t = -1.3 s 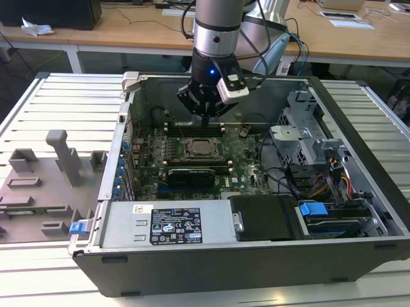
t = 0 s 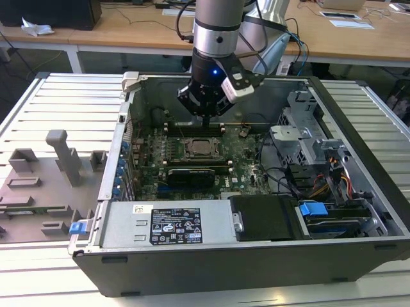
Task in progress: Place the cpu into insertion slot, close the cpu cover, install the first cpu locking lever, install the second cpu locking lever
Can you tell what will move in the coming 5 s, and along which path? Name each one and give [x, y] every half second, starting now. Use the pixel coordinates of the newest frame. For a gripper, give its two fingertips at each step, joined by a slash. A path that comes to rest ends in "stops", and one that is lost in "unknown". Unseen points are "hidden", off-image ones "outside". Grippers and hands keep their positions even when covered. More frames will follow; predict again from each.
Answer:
gripper: [205, 129]/[204, 129] [205, 129]/[204, 129] [205, 129]/[205, 129] [205, 127]/[204, 127] [205, 127]/[204, 127] [202, 127]/[202, 127] [198, 127]/[197, 127] [194, 127]/[194, 127] [191, 127]/[191, 127] [189, 127]/[189, 127] [185, 127]/[185, 127]

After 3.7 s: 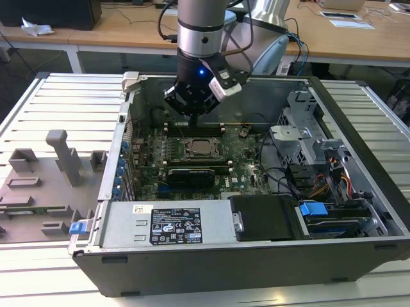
gripper: [193, 127]/[192, 127] [190, 127]/[190, 127] [187, 127]/[187, 127] [184, 127]/[184, 127] [179, 127]/[178, 127] [172, 127]/[171, 127] [169, 125]/[169, 125] [169, 120]/[169, 120] [170, 120]/[170, 120] [176, 120]/[175, 120] [181, 120]/[181, 120]

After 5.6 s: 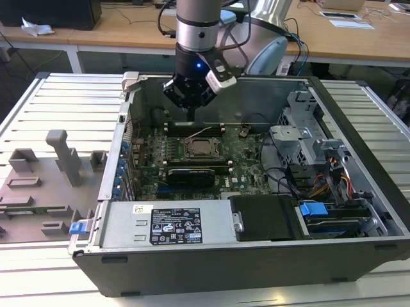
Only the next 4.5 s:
gripper: [189, 120]/[189, 120] [195, 120]/[195, 120] [200, 120]/[199, 120] stops

